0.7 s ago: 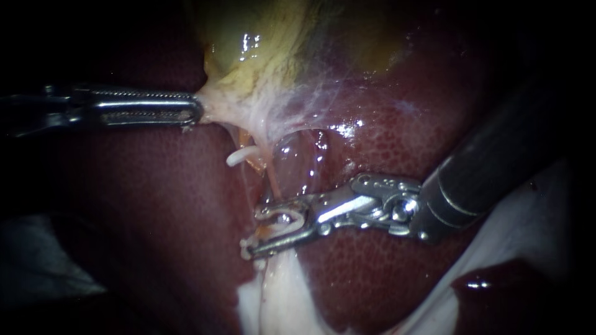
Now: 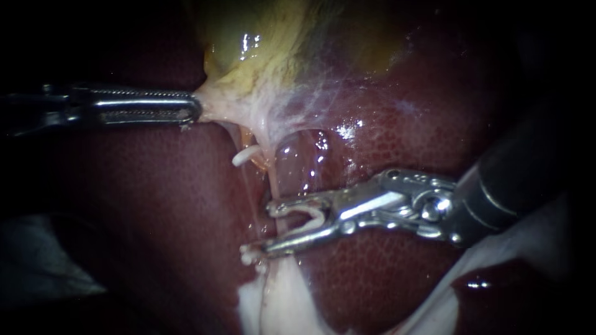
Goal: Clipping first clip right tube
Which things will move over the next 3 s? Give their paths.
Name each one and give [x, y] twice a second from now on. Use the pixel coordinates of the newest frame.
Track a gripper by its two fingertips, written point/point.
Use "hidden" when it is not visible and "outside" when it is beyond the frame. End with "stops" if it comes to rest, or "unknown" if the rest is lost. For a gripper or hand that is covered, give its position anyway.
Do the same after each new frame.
white surgical clip: [296, 222] [299, 218] [302, 213] [293, 216] [279, 225] [269, 234] [261, 242]
right gripper: [268, 208]/[262, 250] [272, 205]/[267, 245] [277, 201]/[272, 239] [267, 206]/[264, 242] [251, 215]/[250, 251] [238, 224]/[238, 261] [227, 232]/[229, 269]

